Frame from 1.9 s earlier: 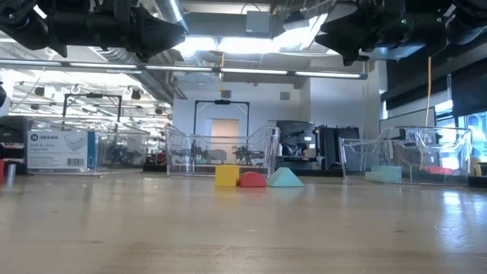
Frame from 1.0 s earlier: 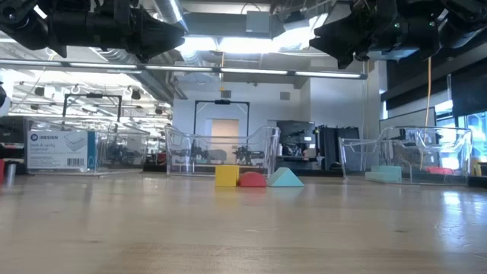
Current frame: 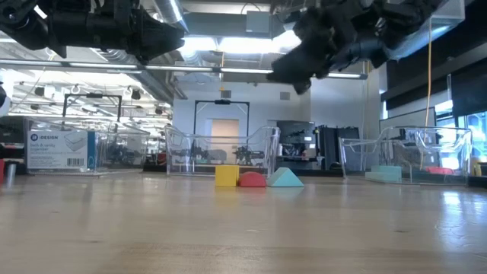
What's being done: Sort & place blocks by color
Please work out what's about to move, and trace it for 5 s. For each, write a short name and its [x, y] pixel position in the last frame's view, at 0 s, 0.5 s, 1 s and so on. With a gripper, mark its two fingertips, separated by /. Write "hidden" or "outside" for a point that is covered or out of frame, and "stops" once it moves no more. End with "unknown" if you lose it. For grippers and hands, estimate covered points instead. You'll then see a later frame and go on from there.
teal triangular block: [285, 178] [285, 178] [285, 178] [285, 178] [285, 178] [291, 147] [299, 95] [294, 47] [288, 38] [305, 66] [356, 111]
robot's right gripper: [274, 66]/[268, 77] [279, 112]/[271, 121] [289, 123]/[275, 131] [290, 167]/[275, 166] [286, 180]/[273, 175] [282, 175]/[277, 174] [298, 88]/[295, 91] [289, 27]/[290, 30] [287, 31]/[288, 34] [293, 66]/[297, 67] [351, 116]/[358, 114]

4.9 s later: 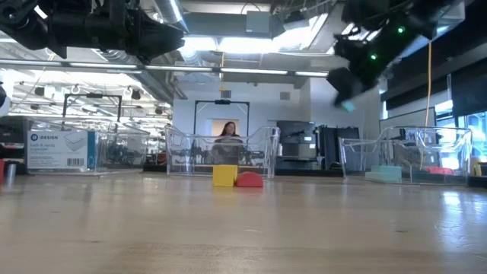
teal triangular block: [345, 104] [400, 143] [399, 161] [397, 176] stops
robot's left gripper: [185, 42]/[184, 35] [185, 42]/[184, 35] [185, 42]/[184, 35] [185, 43]/[184, 35] [182, 43]/[181, 36] [174, 33]/[171, 24] stops
robot's right gripper: [335, 104]/[342, 102] [387, 144]/[396, 142] [389, 152]/[405, 148] [349, 129]/[364, 127] [306, 70]/[310, 79] [322, 40]/[321, 53] stops

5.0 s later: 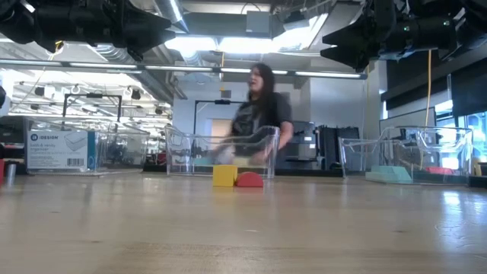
red rectangular block: [1, 171] [1, 171] [1, 171] [1, 171] [1, 171] [1, 171] [1, 173] hidden hidden hidden [5, 182]
robot's left gripper: [175, 34]/[171, 24] [174, 34]/[170, 24] [174, 34]/[170, 24] [184, 45]/[180, 36] [183, 40]/[178, 29] [85, 86]/[78, 74] outside outside outside outside outside

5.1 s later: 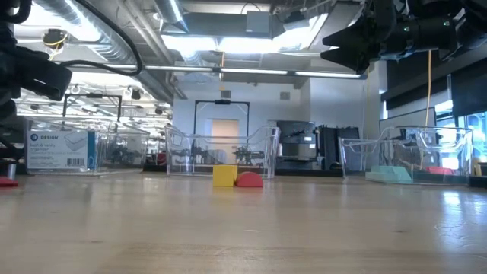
red rectangular block: [5, 182] [5, 172] [5, 172] [5, 172] [10, 166] [56, 123] [173, 42] [186, 37] [184, 33] stops
robot's left gripper: outside outside outside outside outside [57, 127]/[57, 124] [184, 53]/[184, 50] [194, 47]/[194, 43] [194, 37]/[194, 32] stops

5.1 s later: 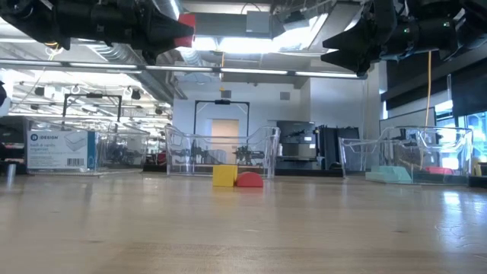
red rectangular block: [184, 30] [184, 30] [184, 30] [185, 29] [204, 26] [225, 38] [240, 48] [245, 47] [251, 44] [258, 43] [280, 44]
robot's left gripper: [194, 37]/[194, 32] [194, 37]/[194, 32] [194, 37]/[194, 32] [194, 37]/[194, 32] [213, 27]/[213, 22] [237, 50]/[237, 44] [251, 53]/[251, 48] [250, 53]/[251, 48] [249, 52]/[250, 43] [235, 51]/[235, 42] [210, 38]/[208, 29]
robot's right gripper: [323, 45]/[321, 58] [323, 45]/[321, 58] [323, 45]/[321, 58] [323, 45]/[321, 58] [298, 51]/[295, 65] [264, 27]/[259, 44] [239, 26]/[239, 43] [239, 36]/[239, 39] [241, 39]/[241, 41] [255, 33]/[255, 35] [272, 35]/[272, 37]

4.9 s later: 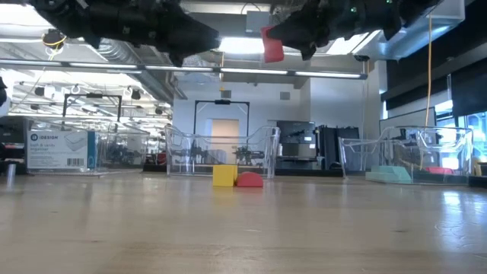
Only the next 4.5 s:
red rectangular block: [272, 44] [310, 42] [301, 46] [269, 98] [264, 127] [261, 164] [259, 172] stops
red semicircular block: [250, 180] [250, 180] [250, 180] [250, 180] [250, 180] [250, 180] [250, 180] [250, 180] [265, 180] [296, 181]
robot's left gripper: [219, 43]/[218, 35] [178, 14]/[175, 5] [178, 16]/[176, 7] [178, 16]/[176, 8] [178, 16]/[176, 8] [178, 17]/[176, 9] [178, 17]/[176, 8] [178, 17]/[176, 9] stops
robot's right gripper: [268, 36]/[267, 38] [306, 33]/[306, 35] [304, 32]/[304, 34] [259, 91]/[260, 93] [260, 113]/[262, 115] [255, 91]/[257, 97] [255, 141]/[254, 141] [240, 162]/[240, 162] [249, 175]/[249, 175] [286, 170]/[286, 170]

